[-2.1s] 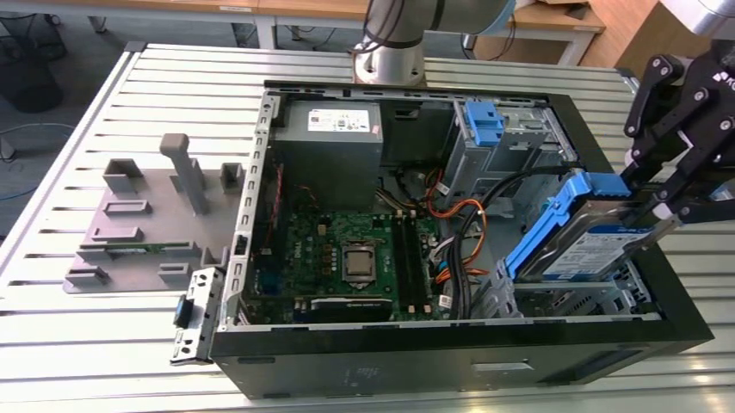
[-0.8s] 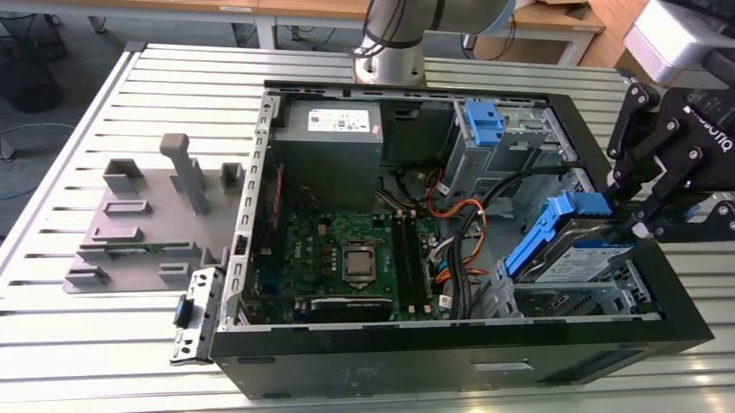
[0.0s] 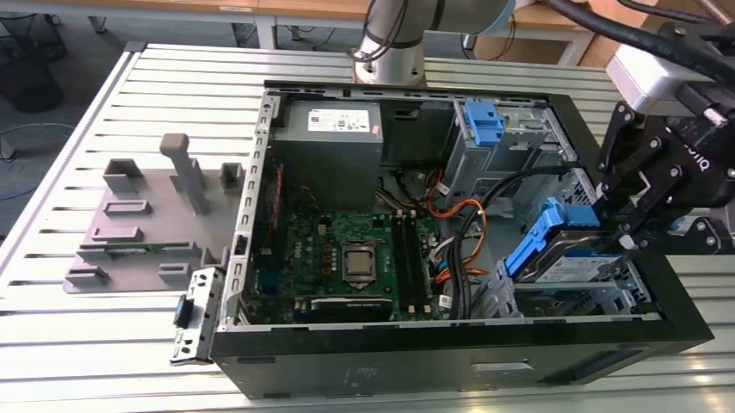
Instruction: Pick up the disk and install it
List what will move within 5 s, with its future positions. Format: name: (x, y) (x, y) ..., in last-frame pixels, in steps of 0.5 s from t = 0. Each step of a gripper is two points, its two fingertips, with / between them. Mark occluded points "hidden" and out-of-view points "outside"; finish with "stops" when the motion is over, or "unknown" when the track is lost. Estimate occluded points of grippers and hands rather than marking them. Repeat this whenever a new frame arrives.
hard disk in blue caddy: (566, 257) (563, 261) (559, 265) (556, 268) (553, 271) (552, 273) (550, 276) (549, 276) (543, 284) (539, 289) (539, 289)
gripper: (596, 221)/(608, 246) (591, 227)/(602, 251) (586, 232)/(596, 256) (581, 237)/(591, 261) (577, 241)/(587, 265) (576, 243)/(586, 266) (571, 247)/(581, 271) (571, 248)/(580, 272) (570, 246)/(581, 273) stops

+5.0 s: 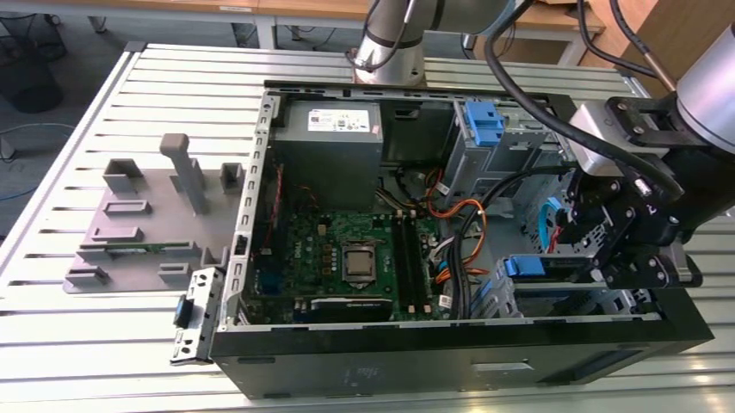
gripper: (568, 242)/(583, 277) (567, 239)/(581, 275) (565, 236)/(579, 271) (565, 235)/(579, 270) (566, 234)/(580, 269) (567, 233)/(582, 268) (568, 232)/(583, 267) (570, 229)/(585, 265) (570, 229)/(585, 264) (572, 227)/(587, 263) (575, 224)/(590, 260)

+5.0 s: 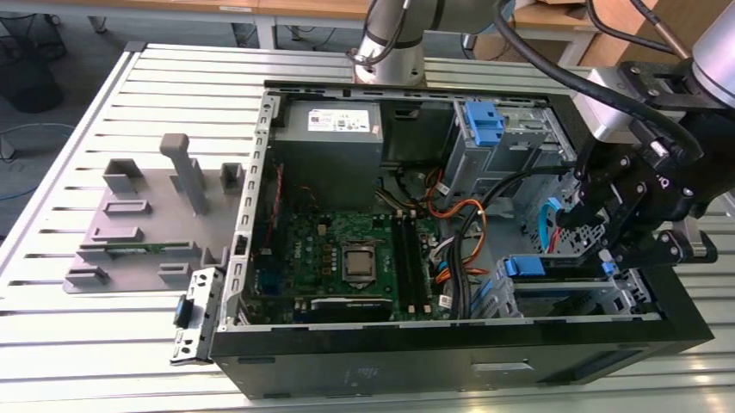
gripper: (575, 224)/(590, 260) (576, 223)/(591, 259) (577, 222)/(592, 258) (577, 221)/(593, 257) (576, 217)/(591, 253) (573, 212)/(588, 247) (570, 207)/(585, 240) (569, 205)/(583, 239) (566, 207)/(581, 240) (564, 210)/(577, 244) (562, 214)/(576, 247)

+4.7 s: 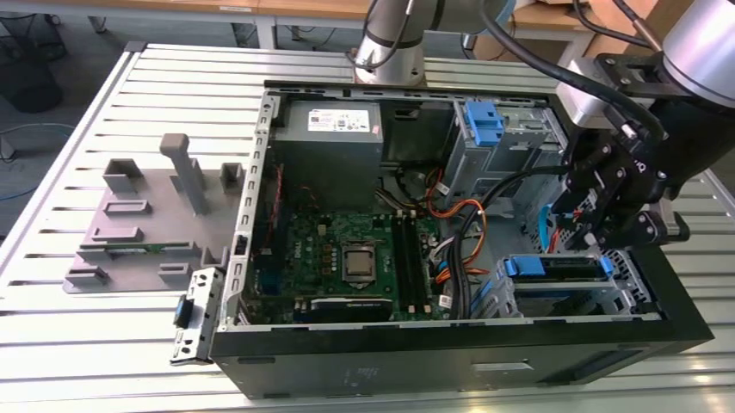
gripper: (563, 212)/(577, 245) (562, 214)/(576, 247) (563, 214)/(576, 246) (565, 223)/(572, 239) (567, 228)/(570, 233) (567, 228)/(570, 233) (568, 230)/(570, 235) (570, 232)/(572, 237) (571, 236)/(574, 241) (572, 242)/(574, 248) (572, 244)/(575, 250)

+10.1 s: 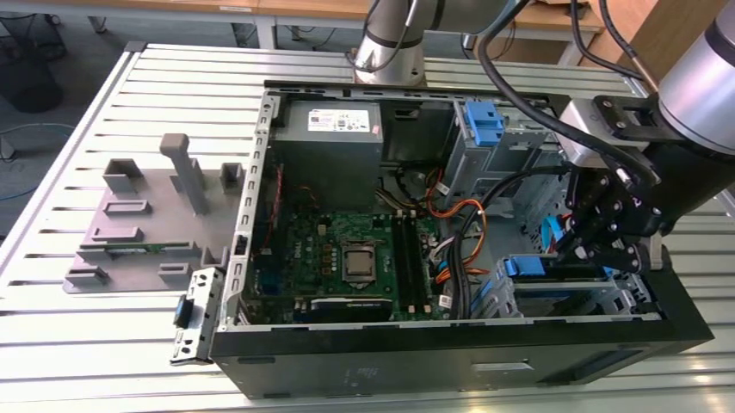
gripper: (567, 251)/(569, 256) (566, 251)/(568, 257) (565, 253)/(567, 258) (564, 254)/(567, 259) (564, 253)/(567, 260) (563, 251)/(568, 263) (566, 247)/(571, 259) (571, 242)/(576, 254) (575, 238)/(580, 251) stops

